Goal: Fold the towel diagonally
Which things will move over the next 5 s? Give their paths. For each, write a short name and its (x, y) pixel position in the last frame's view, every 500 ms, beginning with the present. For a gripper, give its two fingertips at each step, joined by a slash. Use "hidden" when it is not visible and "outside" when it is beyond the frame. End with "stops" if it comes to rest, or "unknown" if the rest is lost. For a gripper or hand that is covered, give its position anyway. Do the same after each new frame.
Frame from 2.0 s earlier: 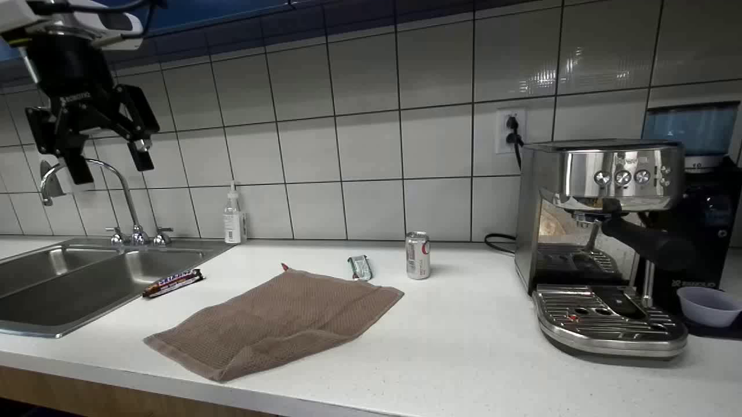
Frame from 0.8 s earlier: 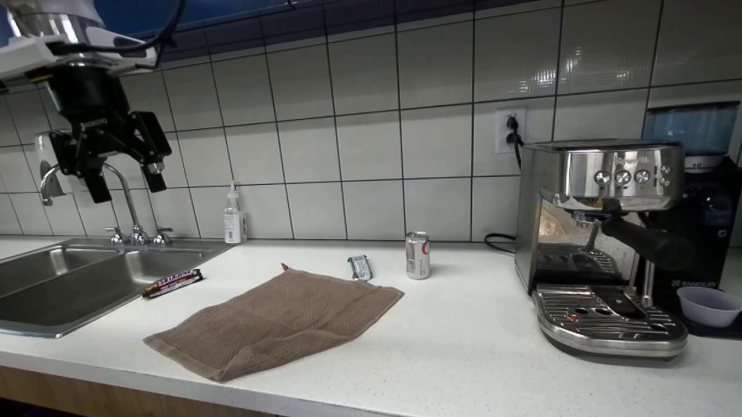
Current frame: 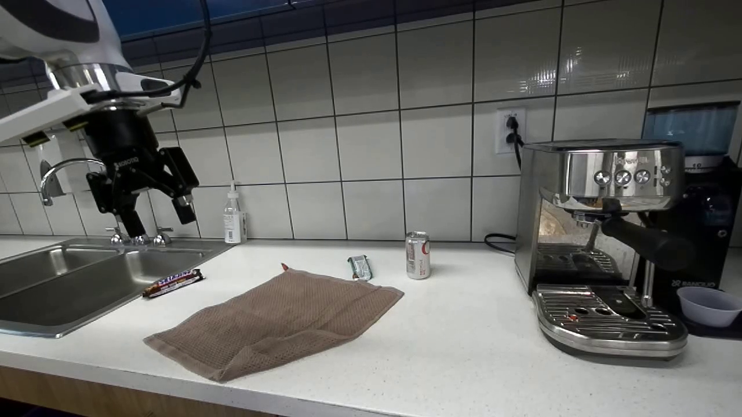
gripper: (190, 221)/(141, 235) (203, 251)/(158, 263) (217, 279)/(175, 288) (234, 300)/(194, 307) (247, 314)/(208, 323) (255, 340)/(215, 348) (263, 353)/(226, 360) (274, 354)/(239, 359) (279, 352)/(246, 356) (279, 354)/(246, 358) (270, 362)/(254, 364)

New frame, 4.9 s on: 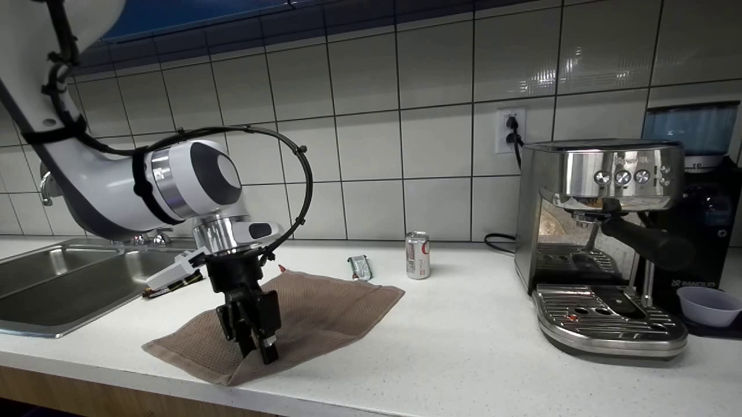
brown towel: (277, 323) (276, 325) (276, 325) (276, 324) (276, 322) (275, 320) (272, 317) (271, 315) (269, 312) stops
gripper: (273, 361)/(252, 363) (262, 364)/(260, 364) (260, 362)/(259, 362) (263, 348)/(262, 348) (265, 336)/(264, 336) (262, 320)/(261, 320) (257, 302)/(256, 302) (258, 294)/(258, 294) (258, 286)/(258, 286) (258, 280)/(258, 280) (260, 276)/(259, 277)

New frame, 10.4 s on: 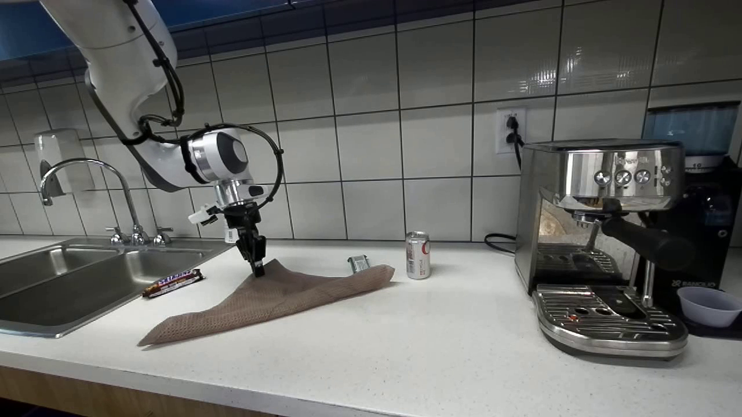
gripper: (261, 276)/(260, 276) (266, 275)/(255, 274) (266, 270)/(251, 270) (269, 272)/(253, 271) (278, 274)/(261, 272) (294, 280)/(275, 277) (308, 282)/(290, 277) (322, 283)/(307, 276) (336, 286)/(322, 276) (348, 290)/(335, 278) (360, 290)/(348, 277)

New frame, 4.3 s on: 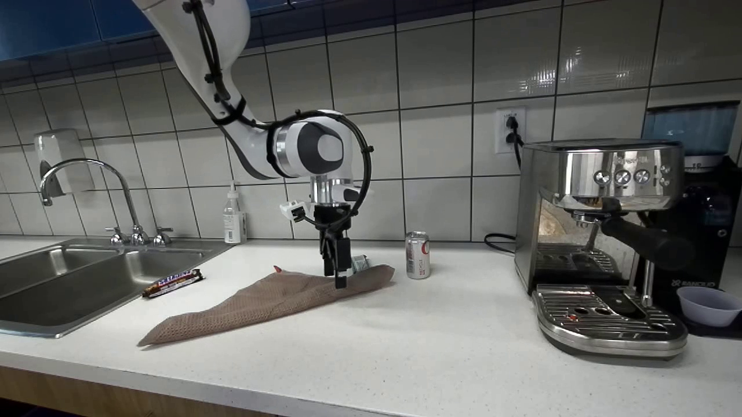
gripper: (342, 289)/(329, 278) (354, 291)/(343, 278) (366, 287)/(355, 274) (379, 287)/(367, 273) (386, 284)/(374, 271) (386, 284)/(375, 271) (387, 286)/(378, 275) (386, 284)/(384, 282) (388, 281)/(388, 280) (380, 267)/(380, 266) (358, 257)/(357, 256)

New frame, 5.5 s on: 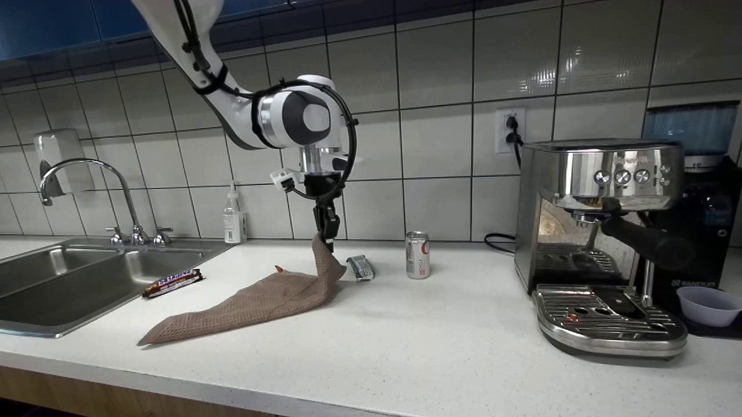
brown towel: (259, 298) (254, 298) (248, 299) (240, 301) (234, 303) (227, 305) (227, 306) (223, 306) (218, 306) (214, 306) (209, 307)
gripper: (329, 254)/(329, 254) (304, 256)/(303, 256) (277, 259)/(276, 258) (246, 270)/(246, 270) (223, 283)/(223, 282) (206, 292)/(206, 292) (207, 296)/(206, 295) (200, 296)/(199, 296) (188, 294)/(187, 293) (184, 291)/(183, 291) (174, 293)/(173, 293)

